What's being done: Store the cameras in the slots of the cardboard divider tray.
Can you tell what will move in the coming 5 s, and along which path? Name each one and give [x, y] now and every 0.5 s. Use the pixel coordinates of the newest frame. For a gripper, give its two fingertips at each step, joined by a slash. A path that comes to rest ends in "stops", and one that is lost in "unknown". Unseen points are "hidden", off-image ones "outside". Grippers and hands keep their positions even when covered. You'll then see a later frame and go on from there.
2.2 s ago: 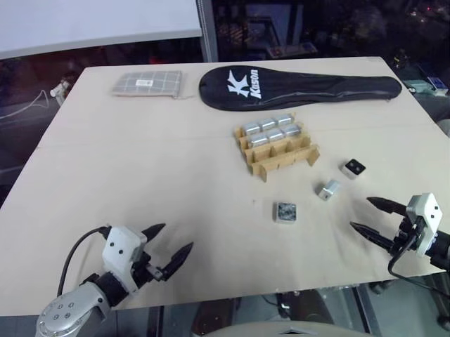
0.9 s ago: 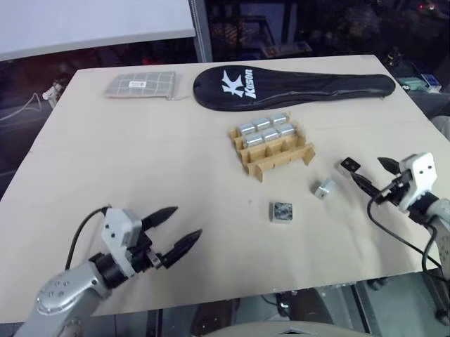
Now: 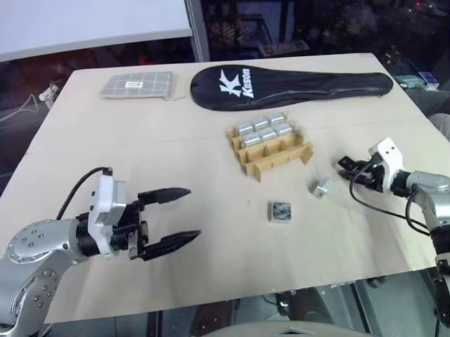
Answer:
small silver camera with black face: [345, 166] [300, 158] [245, 147] [244, 157] [244, 168] [251, 170] [254, 153] [258, 145] [260, 150] stops
left gripper: [191, 192]/[202, 231] [211, 167]/[226, 196] [234, 142]/[255, 159] [241, 147]/[255, 161] [243, 156]/[251, 165] [250, 156]/[255, 162] [253, 140]/[259, 148] [256, 134]/[263, 143] [258, 140]/[266, 149] [257, 143]/[267, 155] [253, 143]/[266, 165]
right gripper: [354, 161]/[337, 172] [304, 150]/[298, 167] [243, 134]/[250, 160] [241, 139]/[250, 169] [240, 141]/[251, 176] [266, 143]/[270, 180] [349, 180]/[340, 212] [399, 204]/[383, 234] stops

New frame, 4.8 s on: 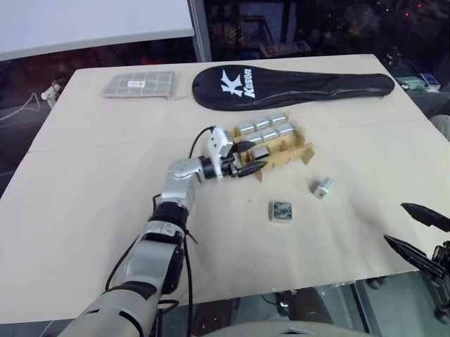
small silver camera: [324, 187] [323, 187] [322, 187] [323, 187] [323, 187] [320, 187] [319, 186] [316, 184] [299, 166] [277, 140] [272, 138]
left gripper: [256, 143]/[267, 162] [238, 147]/[252, 172] [207, 161]/[220, 191] [193, 184]/[200, 224] [192, 184]/[202, 225] [191, 187]/[202, 228] [191, 189]/[201, 230] [190, 190]/[200, 231] [189, 189]/[199, 229] [189, 184]/[199, 225] [186, 174]/[198, 214]
right gripper: [400, 204]/[383, 235] [397, 205]/[380, 235] [384, 200]/[365, 225] [351, 186]/[331, 207] [332, 182]/[326, 210] [324, 164]/[336, 193] [314, 167]/[332, 191] [312, 175]/[323, 187] [300, 160]/[307, 169] [280, 134]/[287, 143] [273, 132]/[281, 140]

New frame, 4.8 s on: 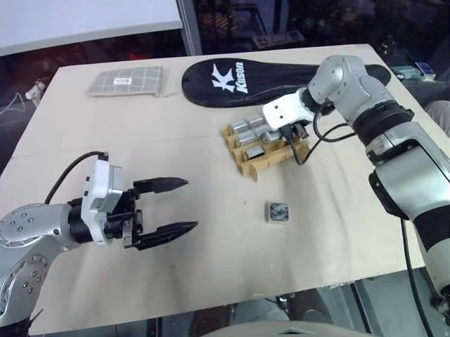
small silver camera: [271, 136] [273, 141] [274, 143] stops
small silver camera with mottled face: [278, 213] [278, 213] [278, 213] [278, 213] [277, 212] [278, 210] [279, 211] [278, 209] [273, 196] [248, 173] [233, 171]
left gripper: [188, 182]/[199, 223] [182, 163]/[197, 201] [177, 150]/[194, 186] [176, 149]/[193, 185] [179, 153]/[195, 190] [186, 157]/[199, 195] [190, 157]/[201, 195] [191, 159]/[202, 196] [198, 157]/[211, 188] [215, 157]/[228, 178] [219, 160]/[231, 176]
right gripper: [272, 131]/[280, 139] [274, 135]/[282, 143] [275, 137]/[283, 145] [276, 132]/[286, 148] [280, 150]/[288, 179] [284, 197]/[282, 233] [286, 199]/[282, 224] [285, 201]/[280, 220] [280, 187]/[275, 207] [255, 160]/[254, 184] [239, 157]/[241, 181]

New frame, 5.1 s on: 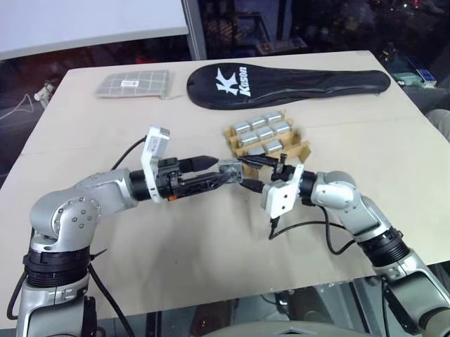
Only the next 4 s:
small silver camera with mottled face: [231, 171] [226, 172] [229, 168] [251, 142] [288, 126] [298, 131] [299, 135] [297, 139] [295, 142]
left gripper: [219, 160]/[231, 176] [217, 161]/[229, 176] [221, 158]/[228, 164] [242, 134]/[250, 141] [280, 122]/[288, 129] [291, 127]/[299, 134] [292, 127]/[301, 136] [282, 118]/[295, 135] [273, 109]/[290, 133]
right gripper: [236, 158]/[238, 182] [233, 158]/[236, 183] [244, 156]/[243, 182] [311, 152]/[292, 184] [370, 185]/[353, 209] [388, 199]/[373, 224] [387, 197]/[371, 222] [384, 196]/[368, 221] [380, 196]/[365, 221]

